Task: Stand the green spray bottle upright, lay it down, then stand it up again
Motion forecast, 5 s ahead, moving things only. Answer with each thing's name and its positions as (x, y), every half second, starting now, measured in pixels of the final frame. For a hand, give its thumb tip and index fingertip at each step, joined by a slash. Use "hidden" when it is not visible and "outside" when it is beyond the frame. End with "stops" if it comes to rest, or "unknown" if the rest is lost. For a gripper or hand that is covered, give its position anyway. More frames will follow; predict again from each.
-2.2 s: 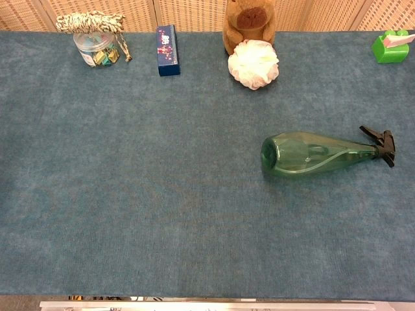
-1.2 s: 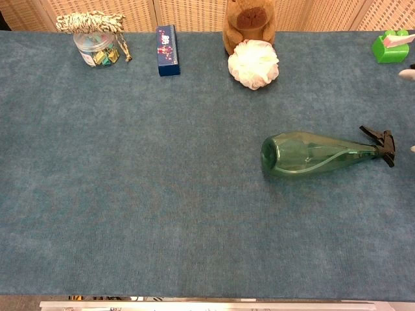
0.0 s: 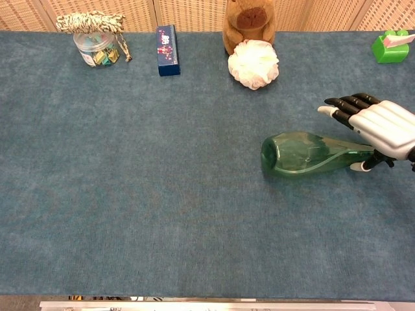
green spray bottle: (320, 152) (319, 146) (318, 140) (318, 139) (318, 139) (318, 139) (318, 139) (319, 142) (326, 151) (339, 160) (354, 168)
white and black robot hand: (351, 167)/(318, 110) (351, 152)/(321, 96) (354, 136)/(329, 78) (344, 149)/(316, 85) (329, 129)/(296, 90) (321, 99)/(281, 102) (297, 104)/(267, 113) (289, 123)/(262, 136) (296, 141)/(272, 159) (307, 158)/(289, 181) (322, 168)/(310, 194)

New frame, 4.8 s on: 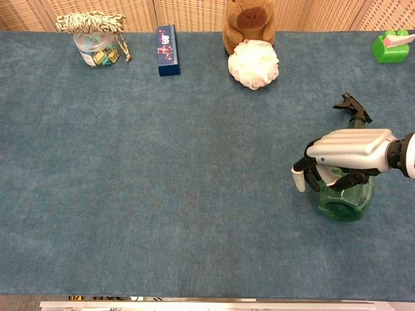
green spray bottle: (349, 165) (365, 172) (367, 173) (362, 172) (362, 172) (362, 172) (362, 172) (362, 172) (358, 171) (343, 169) (321, 167)
white and black robot hand: (318, 166)/(302, 190) (332, 172)/(327, 200) (341, 172)/(346, 200) (347, 128)/(342, 159) (385, 126)/(343, 79) (410, 140)/(369, 82) (390, 146)/(350, 94) (379, 143)/(339, 94) (368, 140)/(326, 91) (347, 136)/(306, 87) (321, 133)/(281, 85)

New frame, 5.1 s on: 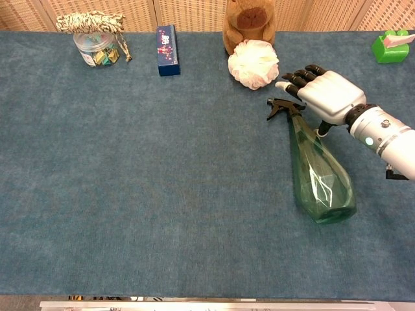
green spray bottle: (316, 167) (318, 167) (318, 167) (318, 167) (318, 167) (326, 165) (342, 160) (355, 150) (358, 146) (355, 148) (355, 148)
white and black robot hand: (316, 133)/(276, 85) (333, 143)/(290, 89) (331, 142)/(290, 113) (306, 162)/(282, 181) (311, 185)/(296, 206) (330, 189)/(317, 210) (358, 182)/(345, 201) (380, 169)/(366, 186) (387, 157)/(368, 174) (376, 139)/(347, 132) (370, 121)/(335, 73)

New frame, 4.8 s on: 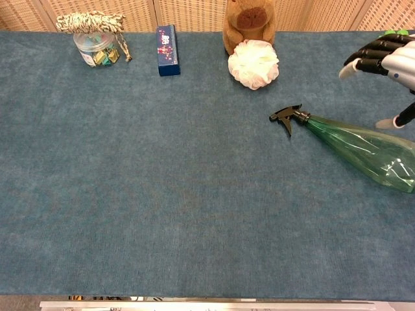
green spray bottle: (355, 148) (355, 148) (355, 148) (353, 150) (347, 156) (337, 163) (329, 169) (329, 166) (329, 166) (329, 166) (331, 162)
white and black robot hand: (376, 125)/(340, 76) (361, 116)/(328, 68) (345, 117)/(313, 71) (334, 121)/(302, 81) (322, 127)/(289, 85) (305, 135)/(270, 93) (299, 140)/(262, 95) (325, 124)/(289, 71) (336, 156)/(292, 103) (344, 181)/(296, 130) (353, 183)/(306, 136)

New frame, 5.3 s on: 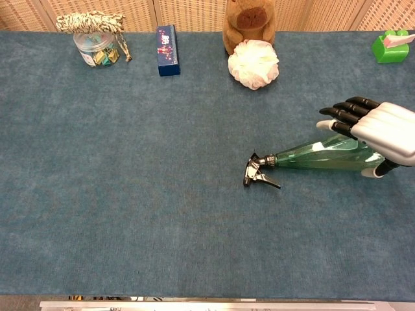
green spray bottle: (334, 157) (337, 144) (338, 144) (338, 144) (338, 144) (338, 144) (338, 144) (338, 144) (338, 144) (341, 145) (337, 144)
white and black robot hand: (362, 173)/(317, 126) (375, 150)/(337, 100) (381, 160)/(340, 106) (370, 166)/(322, 117) (343, 168)/(296, 124) (325, 169)/(280, 129) (323, 170)/(279, 133) (321, 170)/(280, 136) (320, 170)/(284, 139) (319, 169)/(290, 143) (318, 163)/(293, 136)

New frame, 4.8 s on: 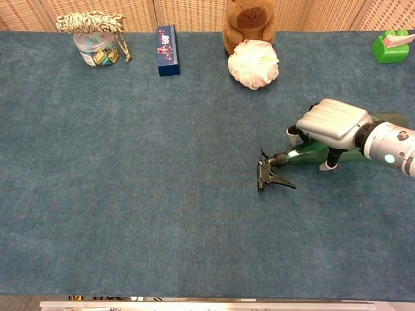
green spray bottle: (341, 145) (331, 141) (323, 133) (312, 122) (303, 112) (293, 98) (293, 91) (298, 93) (300, 95) (303, 92) (303, 91)
white and black robot hand: (320, 168)/(294, 144) (316, 157)/(291, 124) (310, 149)/(290, 115) (301, 138)/(286, 101) (292, 130)/(283, 83) (284, 118)/(286, 60) (285, 110)/(285, 63) (290, 109)/(290, 67) (293, 112)/(291, 70) (295, 116)/(292, 59) (300, 111)/(303, 32)

